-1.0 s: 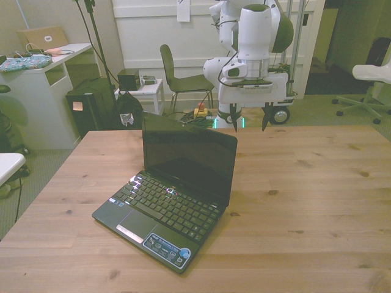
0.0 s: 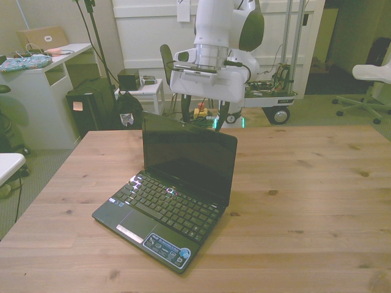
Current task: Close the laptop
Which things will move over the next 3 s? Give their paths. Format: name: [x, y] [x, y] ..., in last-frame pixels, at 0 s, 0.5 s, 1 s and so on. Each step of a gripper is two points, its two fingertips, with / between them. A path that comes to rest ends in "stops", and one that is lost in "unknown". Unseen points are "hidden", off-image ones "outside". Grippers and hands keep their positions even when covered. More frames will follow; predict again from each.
black laptop: [174, 189] [174, 189] [174, 189] [174, 189] [174, 189] [171, 192] [162, 210]
gripper: [190, 126]/[216, 132] [181, 132]/[206, 141] [183, 132]/[205, 140] [186, 130]/[200, 135] [183, 127]/[184, 127] [163, 130]/[163, 130] [134, 152]/[134, 152]

